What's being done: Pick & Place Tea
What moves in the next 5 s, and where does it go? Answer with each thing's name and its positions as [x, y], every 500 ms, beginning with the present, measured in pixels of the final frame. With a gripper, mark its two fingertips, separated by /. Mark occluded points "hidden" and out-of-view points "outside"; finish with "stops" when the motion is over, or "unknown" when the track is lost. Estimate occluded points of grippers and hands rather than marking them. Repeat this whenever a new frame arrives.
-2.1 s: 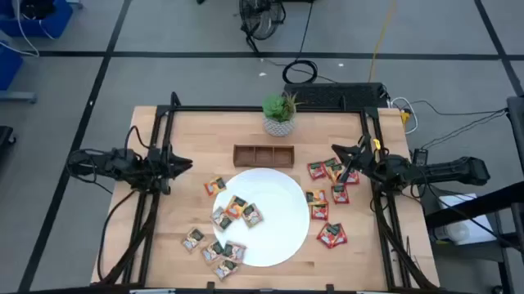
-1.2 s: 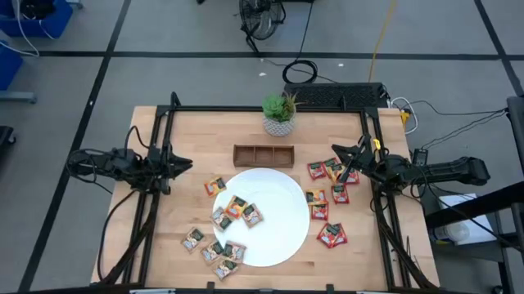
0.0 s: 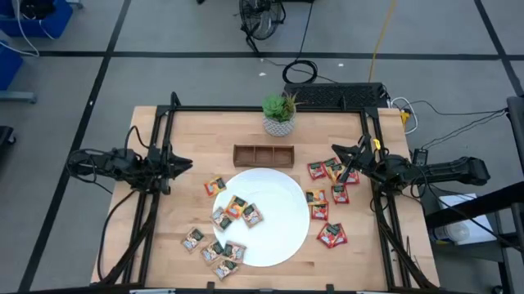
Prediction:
robot's right gripper: [329, 149]/[329, 149] [329, 149]/[329, 149] [329, 149]/[329, 149] [329, 149]/[329, 149] [329, 149]/[329, 149] [329, 149]/[329, 149] [329, 149]/[329, 149] [329, 149]/[329, 149] [329, 149]/[329, 149] [329, 149]/[329, 149] [324, 159]/[324, 158]

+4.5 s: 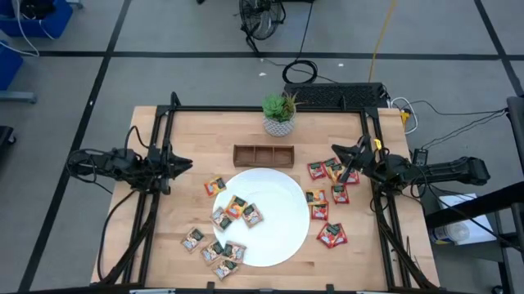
red tea bag: [332, 166] [332, 166] [332, 166] [332, 166] [332, 166] [334, 162] [337, 155] [337, 154] hidden hidden [337, 154]
robot's right gripper: [329, 149]/[329, 149] [324, 159]/[324, 158] [324, 158]/[324, 158] [321, 156]/[328, 148] [341, 174]/[350, 166] [335, 174]/[344, 168] [332, 177]/[341, 172] [327, 181]/[335, 176] [328, 180]/[335, 174] [328, 185]/[335, 178] [331, 185]/[338, 177]

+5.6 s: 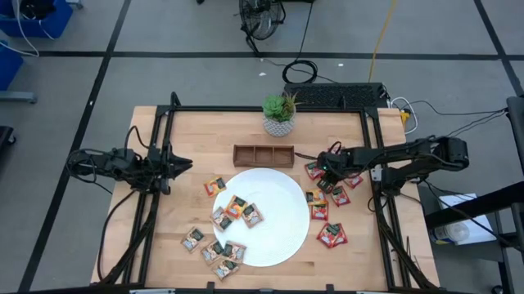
yellow tea bag: hidden hidden [321, 165] [305, 160] [295, 161] [286, 159] [278, 157] [274, 156] [273, 156] [272, 156] [268, 150]
robot's left gripper: [194, 162]/[194, 165] [194, 162]/[194, 165] [194, 162]/[194, 165] [194, 162]/[194, 165] [190, 145]/[190, 147] [229, 143]/[233, 152] [267, 151]/[270, 159] [270, 151]/[273, 159] [271, 150]/[274, 158] [271, 150]/[274, 158] [271, 153]/[271, 153]
robot's right gripper: [334, 183]/[335, 182] [332, 173]/[332, 173] [322, 158]/[322, 158] [304, 150]/[304, 150] [297, 158]/[297, 158] [284, 154]/[284, 154] [276, 155]/[276, 155] [276, 153]/[276, 153] [275, 152]/[275, 152] [274, 154]/[274, 154] [273, 156]/[273, 156]

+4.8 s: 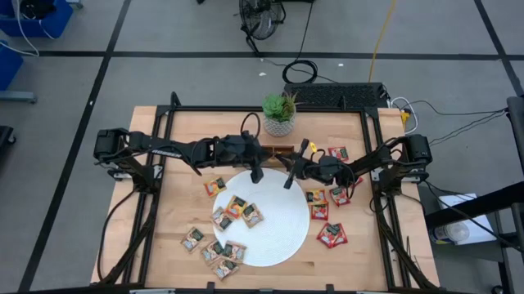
yellow tea bag: [271, 155] [264, 143] hidden hidden [243, 149] [243, 149] [244, 150] [244, 151] hidden hidden hidden
robot's left gripper: [272, 154]/[272, 154] [260, 142]/[260, 142] [235, 148]/[235, 148] [243, 147]/[243, 147] [244, 147]/[244, 147] [244, 145]/[244, 147] [240, 132]/[240, 135] [249, 148]/[249, 148] [250, 157]/[250, 157] [247, 159]/[247, 159] [245, 158]/[245, 159]

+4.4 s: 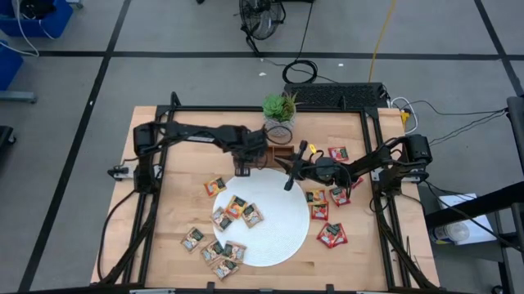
robot's left gripper: [248, 157]/[248, 158] [245, 159]/[245, 159] [247, 159]/[247, 159] [245, 152]/[245, 153] [247, 161]/[247, 162] [246, 155]/[246, 156] [247, 156]/[247, 158] [230, 171]/[231, 174] [200, 185]/[205, 196] [201, 185]/[206, 197] [204, 181]/[208, 193]

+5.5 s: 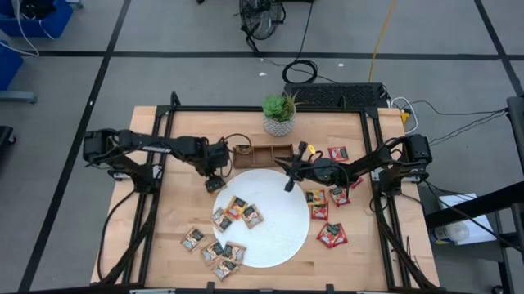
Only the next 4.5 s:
yellow tea bag: [215, 187] [216, 188] [216, 188] [216, 188] [217, 188] hidden hidden hidden hidden [255, 152]
robot's left gripper: [212, 172]/[216, 183] [217, 179]/[220, 189] [218, 177]/[221, 188] [219, 180]/[219, 181] [217, 179]/[217, 180] [210, 184]/[211, 185] [211, 185]/[215, 196] [213, 186]/[216, 195] [217, 186]/[217, 188] [247, 151]/[247, 152]

